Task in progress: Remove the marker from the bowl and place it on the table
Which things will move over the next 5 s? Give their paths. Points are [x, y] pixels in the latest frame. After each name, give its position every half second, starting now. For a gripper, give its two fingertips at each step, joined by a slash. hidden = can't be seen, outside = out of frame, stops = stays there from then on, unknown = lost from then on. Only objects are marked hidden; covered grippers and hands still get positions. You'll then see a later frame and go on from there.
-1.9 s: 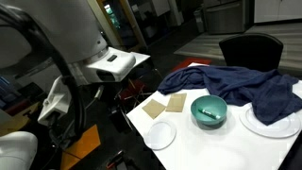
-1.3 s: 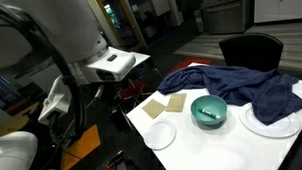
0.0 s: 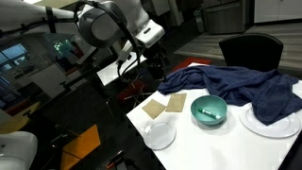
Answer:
gripper: [166, 81]/[169, 65] [181, 86]/[188, 72] [188, 102]/[196, 88] [189, 103]/[197, 89] [194, 101]/[203, 89] [200, 102]/[211, 92] [200, 104]/[211, 95] [200, 108]/[210, 99] [199, 113]/[209, 104] [200, 117]/[209, 109] [202, 118]/[212, 110]

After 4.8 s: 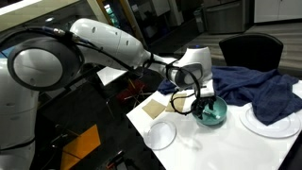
green and white marker: [209, 113] [209, 114] [209, 114] [209, 113] [208, 102] [200, 93] [195, 96] [195, 107] [196, 115] [200, 119] [209, 126]
gripper: [201, 118]/[211, 109] [204, 118]/[213, 110] [207, 119]/[212, 113] [209, 116]/[211, 114] [208, 106]/[210, 104] [199, 92]/[201, 90] [192, 98]/[195, 95] [192, 110]/[196, 109] [195, 118]/[199, 118] [197, 118]/[201, 118] [208, 125]/[213, 126]

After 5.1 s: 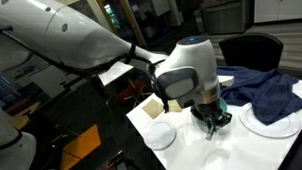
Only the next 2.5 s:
green and white marker: [212, 128] [221, 142] [223, 147] [225, 150] [220, 146] [217, 142]
gripper: [211, 128]/[216, 129] [220, 142]/[225, 145] [220, 148]/[224, 152] [221, 147]/[227, 153] [218, 139]/[234, 154] [218, 130]/[238, 145]

